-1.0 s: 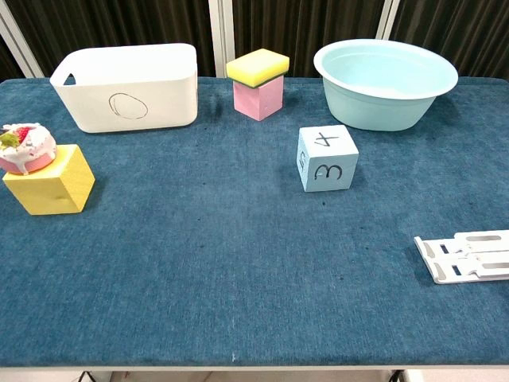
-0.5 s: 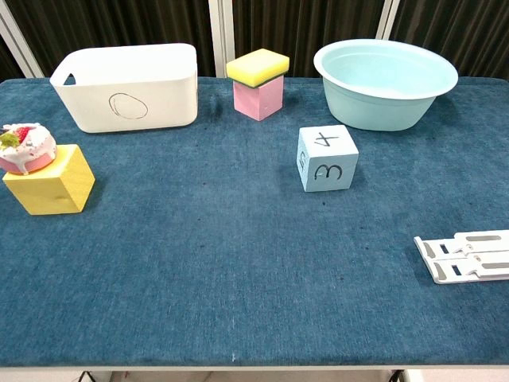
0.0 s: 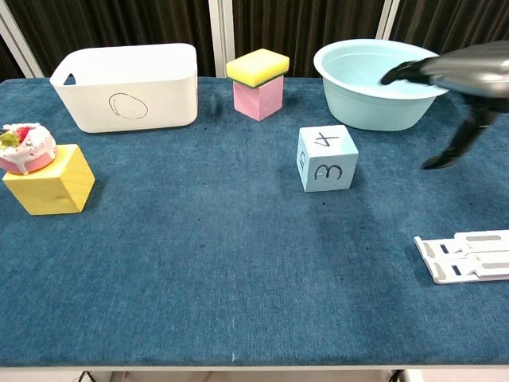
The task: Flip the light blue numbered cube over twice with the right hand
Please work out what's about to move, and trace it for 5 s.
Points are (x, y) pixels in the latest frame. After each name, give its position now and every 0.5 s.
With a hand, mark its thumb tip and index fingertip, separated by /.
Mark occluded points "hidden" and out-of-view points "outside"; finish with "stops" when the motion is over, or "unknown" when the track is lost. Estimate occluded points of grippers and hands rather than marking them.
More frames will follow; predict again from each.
light blue numbered cube: (327, 158) (327, 158) (325, 157) (315, 149) (292, 126) (292, 138) (296, 161) (297, 166) stops
five-fingered robot hand: (424, 166)/(382, 82) (342, 178)/(309, 111) (321, 176)/(296, 118) (309, 166)/(294, 114) (285, 140)/(286, 82) (288, 148)/(300, 98) (297, 169)/(293, 120) (326, 169)/(306, 92) (324, 162)/(321, 97) (289, 177)/(293, 116) (287, 184)/(289, 132)

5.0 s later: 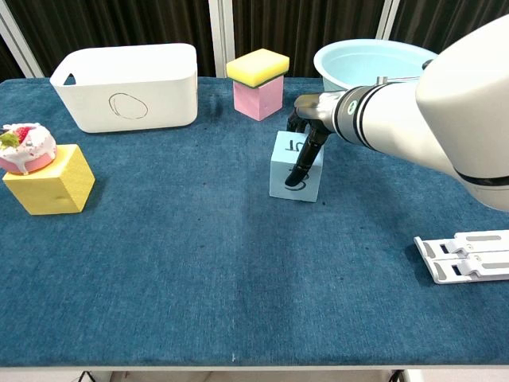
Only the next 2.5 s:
light blue numbered cube: (297, 166) (279, 150) (266, 123) (293, 133) (294, 148) (313, 161)
five-fingered robot hand: (287, 184)/(289, 132) (266, 166)/(268, 112) (258, 132)/(269, 78) (287, 141)/(299, 94) (289, 156)/(300, 111) (313, 158)/(305, 115)

